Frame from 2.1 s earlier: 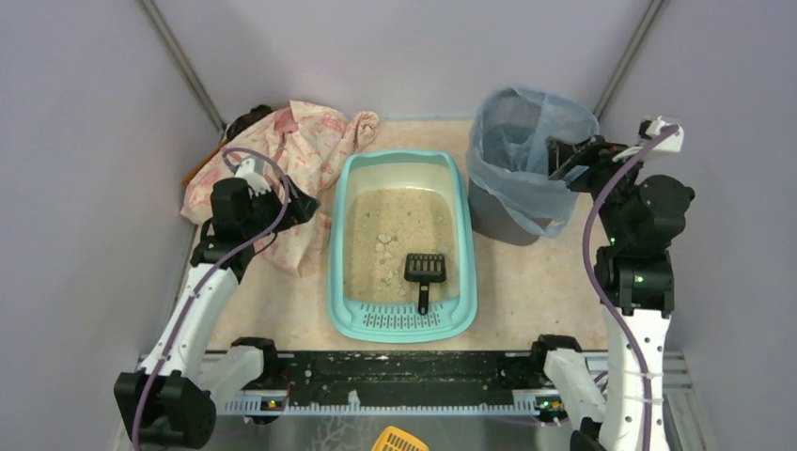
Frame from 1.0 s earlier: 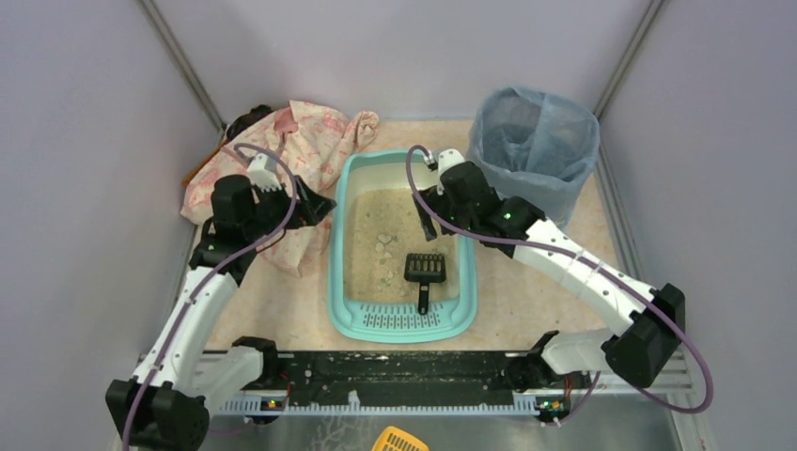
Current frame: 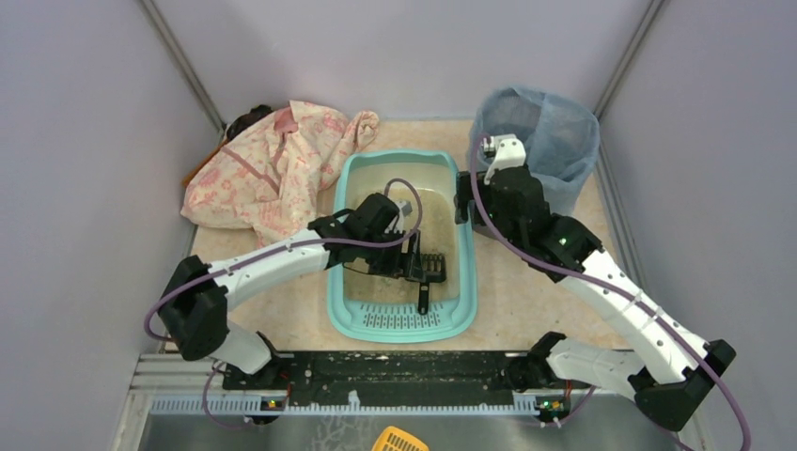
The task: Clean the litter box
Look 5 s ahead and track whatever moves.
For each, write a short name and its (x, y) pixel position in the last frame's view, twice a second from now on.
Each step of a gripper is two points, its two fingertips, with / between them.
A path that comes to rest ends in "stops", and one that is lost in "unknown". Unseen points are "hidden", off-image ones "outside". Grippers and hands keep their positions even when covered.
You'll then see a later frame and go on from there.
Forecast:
black slotted litter scoop: (425, 277) (425, 277) (425, 271) (427, 261) (413, 237) (389, 204) (388, 224) (380, 243) (384, 245) (384, 227) (373, 209)
robot's left gripper: (400, 277)/(424, 279) (407, 288)/(431, 288) (419, 294)/(431, 294) (420, 286)/(427, 286) (395, 254)/(402, 254) (382, 227)/(384, 227) (381, 248)/(378, 246) (372, 270)/(369, 268) (373, 274)/(370, 272) (378, 254)/(375, 249) (308, 241)/(327, 248)
robot's right gripper: (457, 197)/(492, 191) (464, 202)/(500, 196) (467, 204)/(502, 199) (466, 205)/(501, 201) (459, 210)/(492, 203) (428, 227)/(452, 205) (423, 231)/(445, 195) (413, 211)/(432, 171) (404, 223)/(405, 209) (409, 213)/(409, 212) (404, 198)/(405, 198)

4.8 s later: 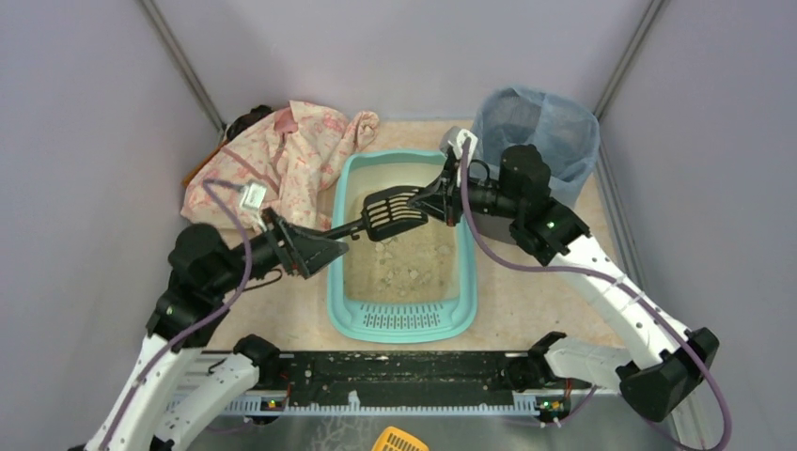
black slotted litter scoop: (379, 218) (360, 190) (361, 193) (369, 214) (374, 226) (375, 229) (374, 227) (374, 227) (374, 224) (374, 218) (375, 211)
robot's left gripper: (332, 235)/(347, 242) (288, 232)/(311, 239) (307, 211)/(322, 230) (321, 206)/(331, 228) (331, 218)/(336, 233) (332, 225)/(335, 238) (334, 227)/(339, 246) (334, 230)/(335, 232) (333, 220)/(335, 222) (353, 204)/(356, 205) (367, 198)/(370, 199)
robot's right gripper: (407, 202)/(408, 201) (395, 182)/(395, 182) (394, 189)/(394, 189) (403, 205)/(404, 205) (405, 216)/(405, 215) (405, 217)/(405, 217) (404, 215)/(404, 215) (404, 216)/(404, 215) (400, 215)/(413, 200) (427, 194)/(451, 180) (426, 206)/(450, 193)

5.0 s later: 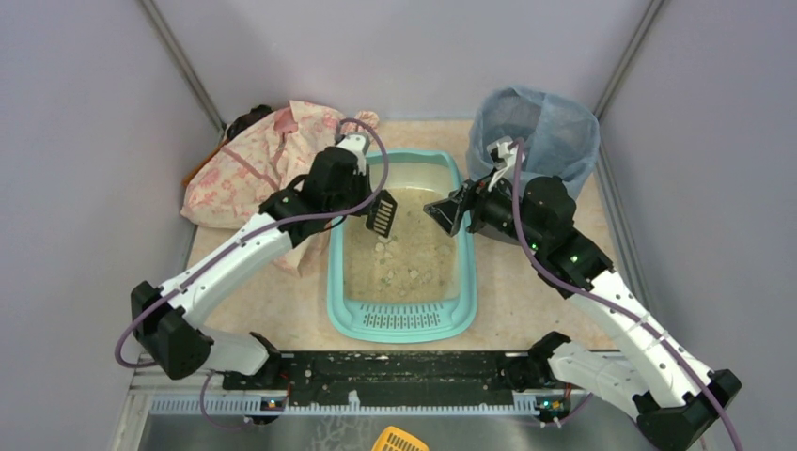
black slotted litter scoop: (375, 211) (370, 228) (378, 231) (405, 244) (412, 262) (407, 261) (402, 244) (385, 230) (378, 224) (365, 217) (368, 223)
small pale litter clump: (385, 238) (385, 238) (390, 253) (414, 268) (425, 282) (428, 282) (426, 260) (407, 233) (399, 225) (385, 229) (389, 235)
robot's left gripper: (369, 197)/(372, 197) (366, 212)/(369, 213) (380, 219)/(383, 220) (402, 226)/(405, 227) (404, 246)/(406, 246) (398, 252)/(400, 252) (385, 226)/(387, 225) (347, 209)/(348, 208) (350, 214)/(351, 213) (335, 209)/(335, 208) (332, 213)/(332, 212)

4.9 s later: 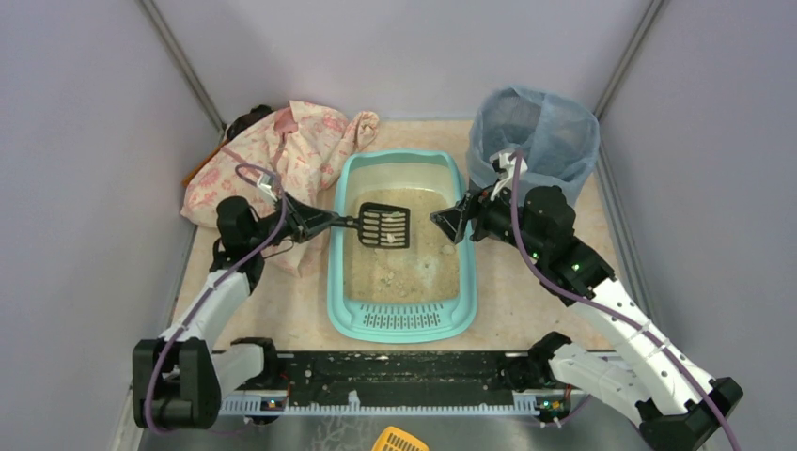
black slotted litter scoop: (369, 224) (367, 212) (410, 155) (453, 97) (491, 96) (506, 117) (501, 89) (410, 128) (377, 187) (383, 205) (370, 202)
small pale litter clump: (390, 237) (386, 221) (429, 167) (472, 114) (509, 119) (526, 156) hidden hidden hidden hidden hidden
robot's left gripper: (336, 215)/(336, 214) (337, 205)/(337, 203) (365, 127)/(365, 125) (422, 76)/(422, 74) (462, 80)/(463, 81) (491, 122)/(492, 125) (483, 93)/(484, 96) (357, 89)/(360, 89) (352, 176)/(354, 176) (371, 204)/(374, 204) (364, 176)/(367, 177)
robot's right gripper: (432, 214)/(456, 202) (441, 211)/(464, 200) (495, 196)/(522, 191) (527, 208)/(556, 206) (538, 213)/(569, 211) (527, 219)/(559, 216) (508, 227)/(538, 223) (502, 226)/(530, 223) (484, 225)/(511, 221) (478, 225)/(504, 220) (477, 227)/(501, 223)

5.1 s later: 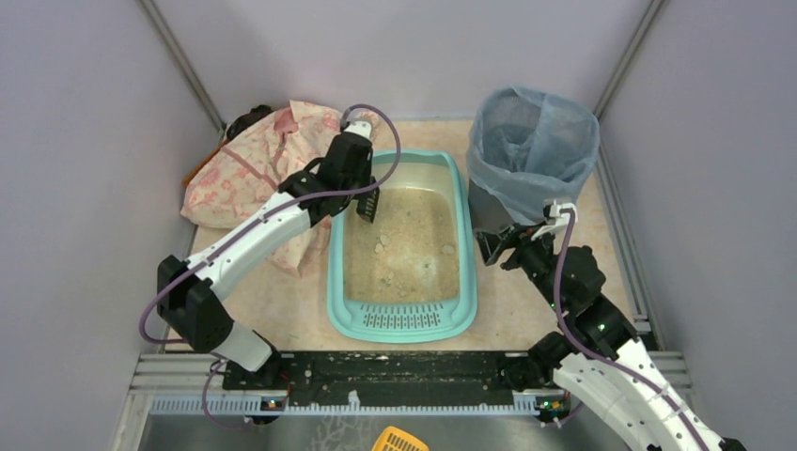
black slotted litter scoop: (365, 199) (371, 217) (389, 228) (389, 237) (410, 260) (423, 272) (422, 265) (417, 255) (404, 240) (393, 227) (391, 226)
small pale litter clump: (380, 247) (382, 250) (393, 259) (397, 265) (420, 286) (436, 293) (442, 284) (441, 271) (428, 252) (417, 236) (413, 239)
robot's left gripper: (363, 182)/(366, 182) (370, 203)/(373, 203) (390, 215)/(393, 215) (381, 217)/(384, 218) (400, 242)/(403, 242) (412, 258)/(414, 257) (413, 257)/(414, 256) (395, 235)/(396, 234) (366, 214)/(367, 213) (366, 212)/(367, 211) (361, 217)/(361, 215)

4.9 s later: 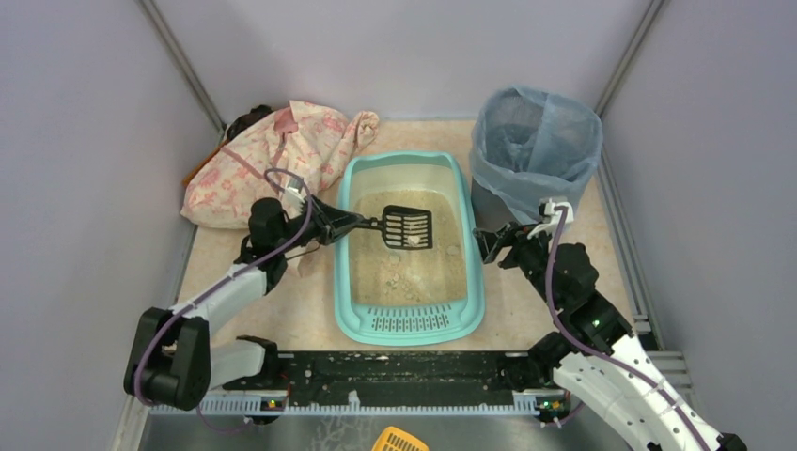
black slotted litter scoop: (391, 227) (391, 221) (393, 212) (388, 187) (416, 139) (488, 86) (497, 104) (526, 112) (465, 85) (399, 140) (388, 212)
small pale litter clump: (413, 239) (413, 234) (418, 225) (412, 200) (441, 154) (513, 106) (513, 123) hidden hidden hidden hidden
robot's left gripper: (362, 218)/(362, 217) (360, 213)/(360, 212) (352, 209)/(352, 208) (352, 202)/(352, 200) (366, 122)/(366, 120) (445, 59)/(445, 57) (470, 93)/(471, 94) (517, 124)/(518, 128) (465, 95)/(467, 98) (352, 122)/(355, 124) (370, 214)/(372, 214)
robot's right gripper: (476, 228)/(500, 225) (477, 228)/(502, 224) (481, 229)/(506, 226) (481, 230)/(506, 226) (490, 229)/(515, 226) (511, 238)/(536, 236) (521, 245)/(546, 244) (512, 247)/(537, 246) (509, 247)/(533, 246) (492, 243)/(515, 241) (473, 232)/(496, 230)

